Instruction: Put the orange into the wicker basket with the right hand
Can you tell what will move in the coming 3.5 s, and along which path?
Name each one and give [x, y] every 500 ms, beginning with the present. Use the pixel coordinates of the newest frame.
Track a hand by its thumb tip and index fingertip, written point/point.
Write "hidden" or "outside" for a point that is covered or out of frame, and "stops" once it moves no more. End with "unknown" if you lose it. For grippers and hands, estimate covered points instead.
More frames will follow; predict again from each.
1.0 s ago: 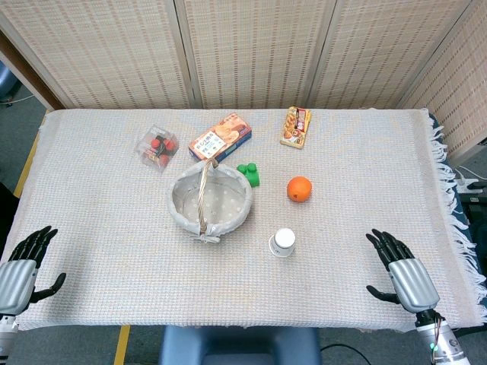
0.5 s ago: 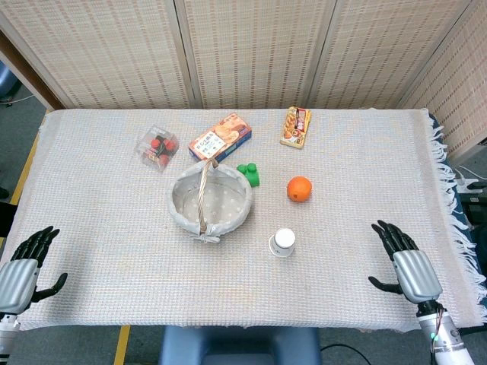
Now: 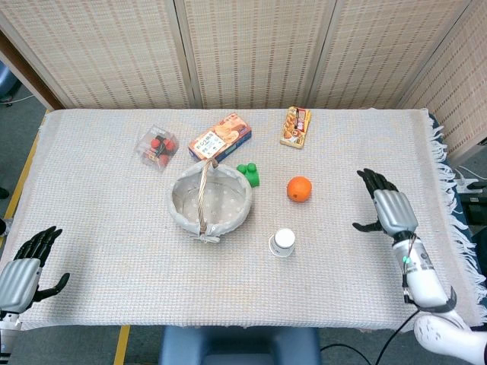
orange: [299, 189] [299, 189] [298, 190] [283, 190] [249, 190] [227, 205] [217, 212] [214, 212]
right robot hand: [353, 224]/[358, 172] [314, 198]/[320, 151] [287, 204]/[291, 161] [269, 197]/[276, 156] [234, 200]/[238, 158] [215, 215]/[214, 176] [224, 214]/[219, 164] [247, 217]/[239, 164]

